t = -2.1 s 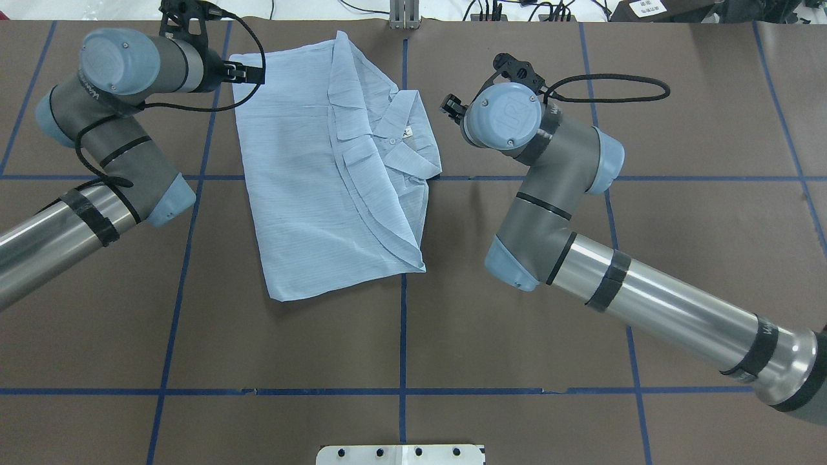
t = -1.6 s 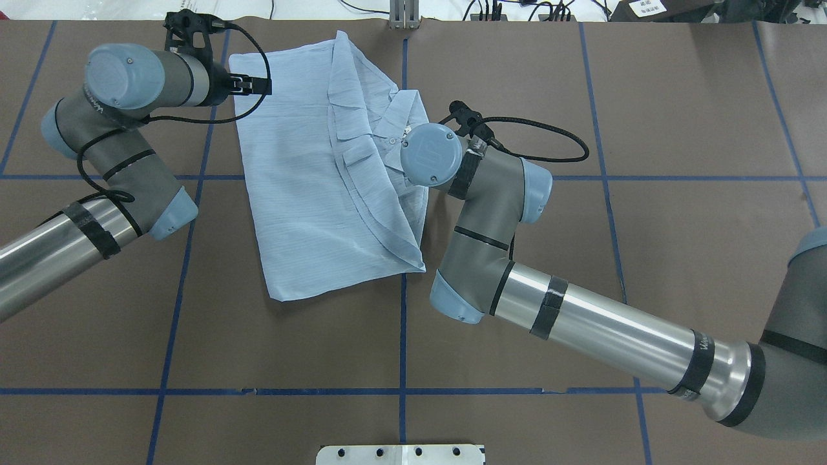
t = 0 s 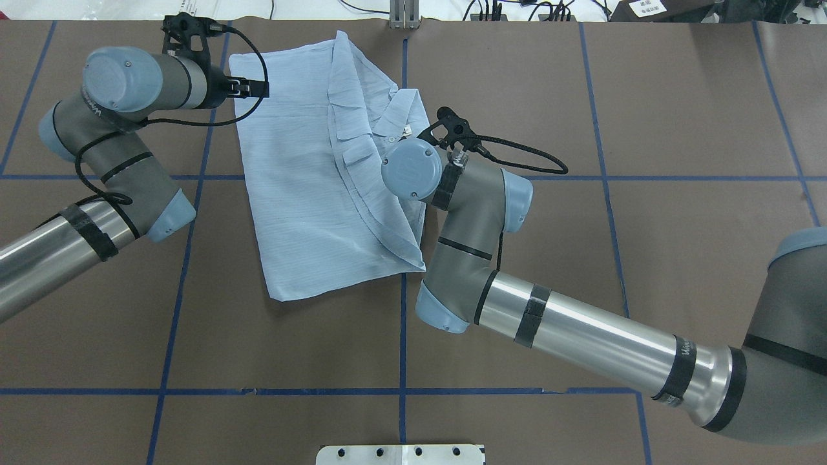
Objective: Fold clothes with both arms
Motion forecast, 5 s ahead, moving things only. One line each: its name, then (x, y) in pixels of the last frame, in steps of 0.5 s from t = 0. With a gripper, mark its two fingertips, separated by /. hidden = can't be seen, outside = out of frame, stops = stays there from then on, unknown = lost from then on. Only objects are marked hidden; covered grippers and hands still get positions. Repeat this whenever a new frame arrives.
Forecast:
light blue shirt: (332, 171) (333, 172) (350, 182) (386, 197) (408, 207) stops
robot's right gripper: (425, 164)/(431, 171) (427, 168)/(427, 168) (455, 192)/(455, 192) (507, 229)/(507, 229) (507, 218)/(519, 225) (441, 196)/(489, 213) (416, 193)/(467, 205) (410, 205)/(461, 207) (425, 251)/(471, 234) (425, 267)/(460, 245) (429, 288)/(459, 267)

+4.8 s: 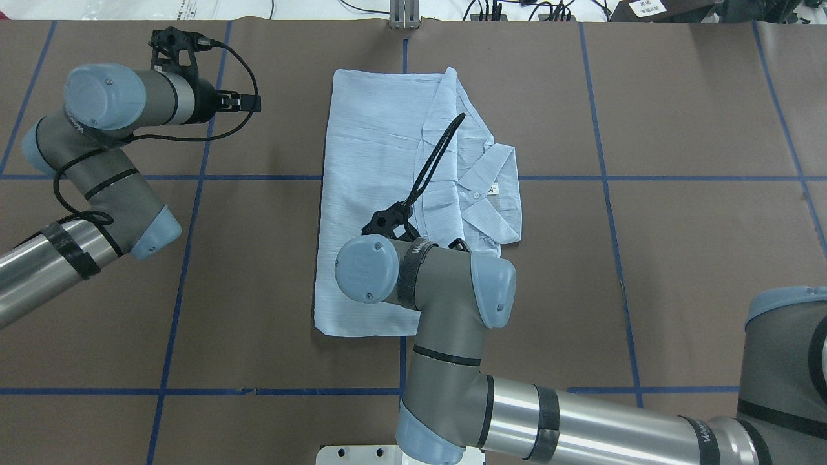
robot's right gripper: (429, 280)/(460, 259) (430, 293)/(459, 272) (451, 291)/(464, 282) (466, 287)/(466, 287) (513, 280)/(514, 280) (494, 256)/(533, 242) (449, 216)/(495, 205) (464, 232)/(503, 216) (474, 242)/(502, 227) (502, 221)/(507, 218) (547, 219)/(563, 210)

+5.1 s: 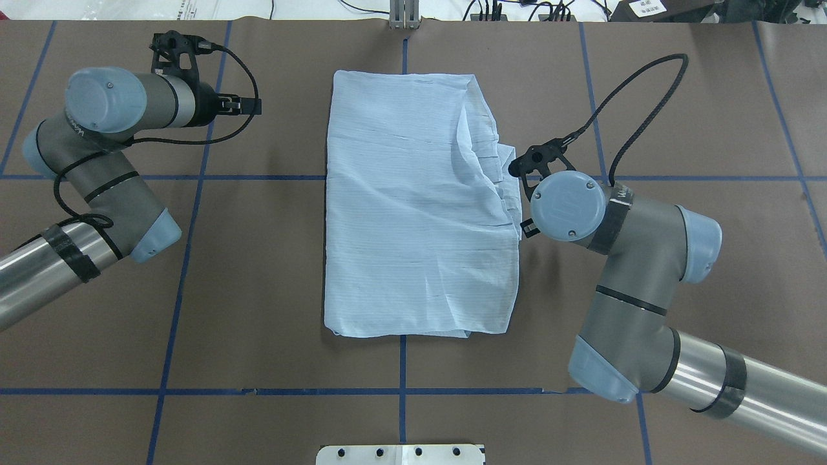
robot's left gripper: (217, 102)/(259, 106) (251, 119)/(294, 119) (294, 232)/(340, 228) (310, 294)/(349, 290) (323, 302)/(349, 300) (327, 310)/(350, 309) (337, 315)/(342, 314) stops
robot's right gripper: (548, 219)/(569, 208) (507, 200)/(556, 195) (499, 189)/(548, 194) (498, 188)/(547, 194) (499, 189)/(548, 194) (501, 190)/(550, 196) (495, 199)/(544, 207) (466, 236)/(506, 261) (443, 299)/(464, 325) (442, 317)/(463, 344) (444, 314)/(466, 342)

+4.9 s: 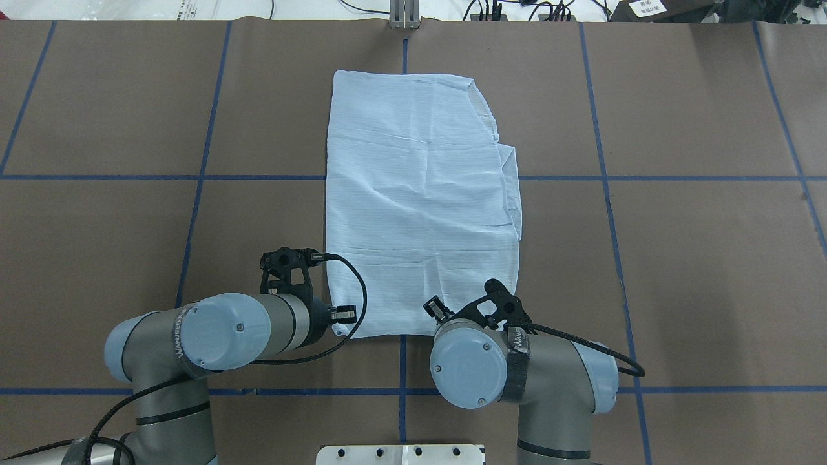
light blue shirt: (417, 207) (417, 209) (417, 212) (417, 214) (413, 265) (407, 264) (403, 250) (401, 239) (400, 225) (401, 216) (401, 216)
robot's left gripper: (340, 313)/(340, 313) (340, 313)/(340, 313) (342, 312)/(342, 312) (350, 318)/(351, 318) (329, 340)/(329, 340) (316, 290)/(316, 290) (307, 209)/(308, 209) (321, 178)/(321, 178) (321, 157)/(322, 157) (296, 136)/(330, 137) (301, 163)/(345, 166)
robot's right gripper: (443, 315)/(466, 343) (448, 310)/(462, 328) (453, 311)/(454, 312) (454, 300)/(455, 301) (472, 350)/(473, 351) (459, 295)/(459, 296) (447, 224)/(448, 225) (435, 193)/(436, 194) (437, 161)/(438, 162) (426, 130)/(448, 145) (426, 120)/(467, 143)

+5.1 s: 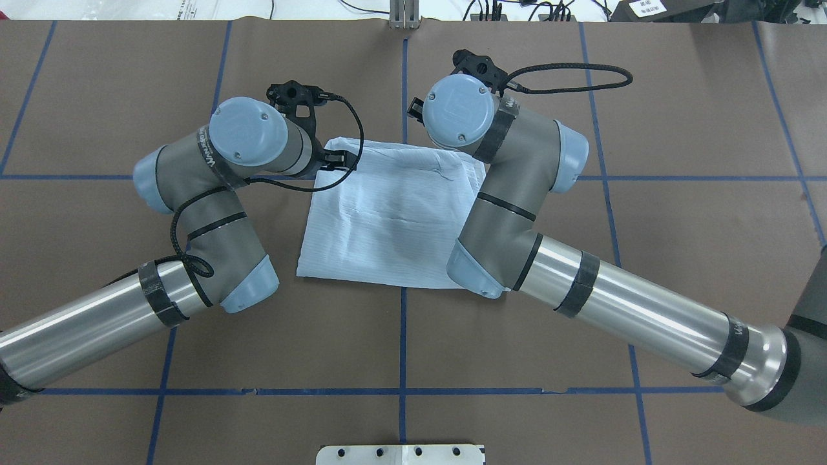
robot's left gripper: (303, 168)/(347, 171) (304, 159)/(348, 159) (293, 111)/(336, 110) (261, 83)/(306, 87) (170, 73)/(221, 91) (40, 60)/(92, 86) (5, 76)/(58, 101) (0, 83)/(51, 108) outside outside outside
robot's right gripper: (428, 121)/(470, 144) (436, 126)/(478, 148) (444, 130)/(485, 152) (453, 126)/(495, 146) (562, 101)/(610, 111) (733, 102)/(787, 101) (768, 109)/(822, 108) (730, 122)/(783, 126) outside outside outside

